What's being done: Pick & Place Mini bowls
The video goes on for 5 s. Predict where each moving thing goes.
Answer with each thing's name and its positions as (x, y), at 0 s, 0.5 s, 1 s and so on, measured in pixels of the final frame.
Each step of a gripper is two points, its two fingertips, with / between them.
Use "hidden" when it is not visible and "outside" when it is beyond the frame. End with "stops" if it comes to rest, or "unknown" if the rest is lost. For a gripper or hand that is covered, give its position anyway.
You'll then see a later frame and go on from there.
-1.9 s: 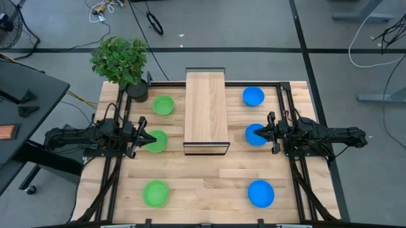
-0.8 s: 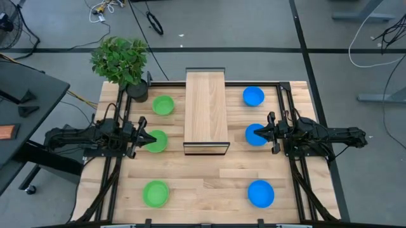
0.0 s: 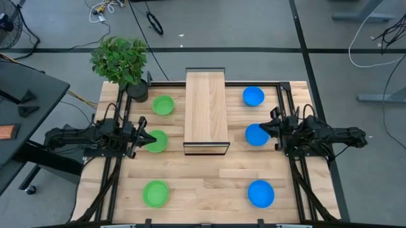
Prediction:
robot's right gripper: (260, 126)/(259, 125) (269, 120)/(268, 119) (292, 111)/(292, 110) (318, 98)/(318, 97) (336, 76)/(335, 74) (362, 47)/(361, 46) (381, 25)/(380, 24) (358, 28)/(358, 27) (331, 30)/(332, 29) (314, 32)/(315, 31) (293, 42)/(294, 42)

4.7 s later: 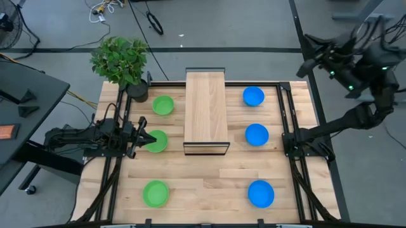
robot's right gripper: (304, 36)/(305, 35) (285, 49)/(286, 48) (269, 55)/(270, 54) (263, 63)/(264, 62) (269, 64)/(270, 63) (272, 64)/(273, 63) (275, 71)/(276, 71) (272, 81)/(273, 81) (268, 91)/(269, 91) (263, 95)/(263, 95) (260, 99)/(261, 99)

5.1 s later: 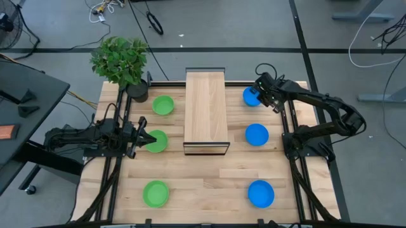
small blue bowl: (254, 96) (254, 96) (254, 96) (253, 96) (253, 96) (252, 96) (251, 96) (249, 94) (248, 80) (243, 59) (231, 50)
robot's right gripper: (259, 99)/(260, 100) (258, 104)/(259, 105) (258, 100)/(260, 103) (257, 99)/(260, 103) (256, 101)/(259, 104) (257, 101)/(258, 103) (257, 102)/(258, 102) (257, 100)/(257, 100) (256, 88)/(256, 88) (253, 66)/(253, 66) (242, 56)/(242, 56)

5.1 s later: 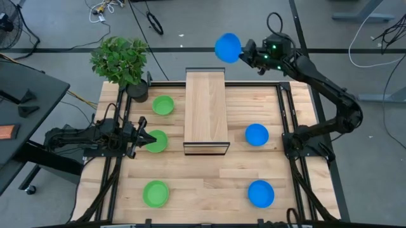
small blue bowl: (228, 48) (212, 57) (202, 67) (206, 79) (207, 79) (208, 74) (209, 72) (209, 76) (209, 80) stops
robot's right gripper: (239, 55)/(239, 55) (222, 62)/(222, 62) (214, 70)/(214, 70) (217, 80)/(217, 80) (218, 80)/(218, 80) (221, 75)/(221, 75) (221, 73)/(221, 73) (219, 77)/(219, 77) stops

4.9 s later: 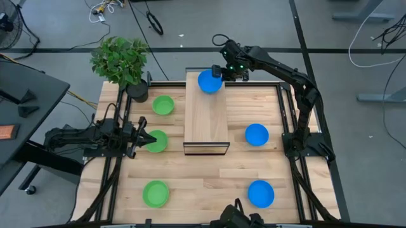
robot's right gripper: (221, 80)/(221, 80) (220, 80)/(220, 80) (219, 80)/(219, 80) (217, 80)/(218, 80) (220, 81)/(223, 81) (225, 90)/(227, 89) (229, 101)/(231, 99) (247, 107)/(249, 106) (261, 107)/(262, 105) (265, 110)/(265, 107) (263, 113)/(262, 110)

